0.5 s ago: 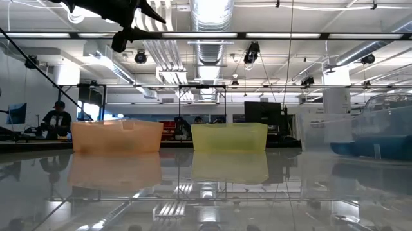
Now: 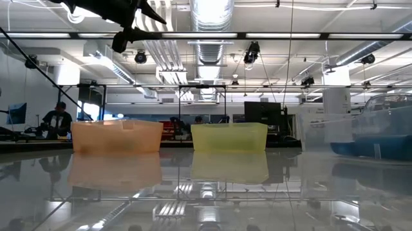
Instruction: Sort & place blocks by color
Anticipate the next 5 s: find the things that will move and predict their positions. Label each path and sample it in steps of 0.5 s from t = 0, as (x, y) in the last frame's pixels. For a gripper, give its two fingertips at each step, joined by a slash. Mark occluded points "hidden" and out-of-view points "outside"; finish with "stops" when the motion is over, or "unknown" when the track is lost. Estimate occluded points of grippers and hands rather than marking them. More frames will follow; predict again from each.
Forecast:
robot's left gripper: (159, 37)/(164, 24) (159, 37)/(165, 24) (159, 37)/(165, 24) (159, 38)/(165, 25) (160, 35)/(165, 22) (166, 0)/outside outside outside outside (190, 39)/(193, 31) (114, 120)/(121, 120)
robot's right gripper: outside outside outside outside outside (291, 17)/(291, 29) outside/(208, 7) outside outside (197, 19)/(203, 39) (215, 39)/(223, 54)

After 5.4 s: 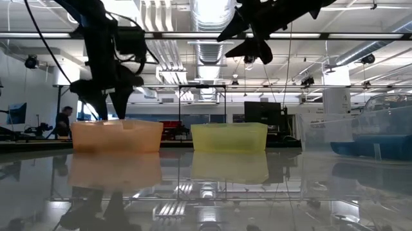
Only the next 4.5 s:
robot's left gripper: (107, 121)/(121, 121) (126, 32)/(128, 11) (119, 17)/outside (116, 7)/outside (103, 25)/(86, 8) (104, 35)/(87, 19) (106, 43)/(90, 28) (108, 49)/(92, 35) (109, 55)/(93, 42) (110, 60)/(94, 47)
robot's right gripper: (217, 41)/(224, 55) (244, 24)/(248, 42) (279, 28)/(277, 42) (295, 28)/(290, 41) (310, 28)/(304, 41) (314, 49)/(311, 57) (312, 56)/(310, 63) stops

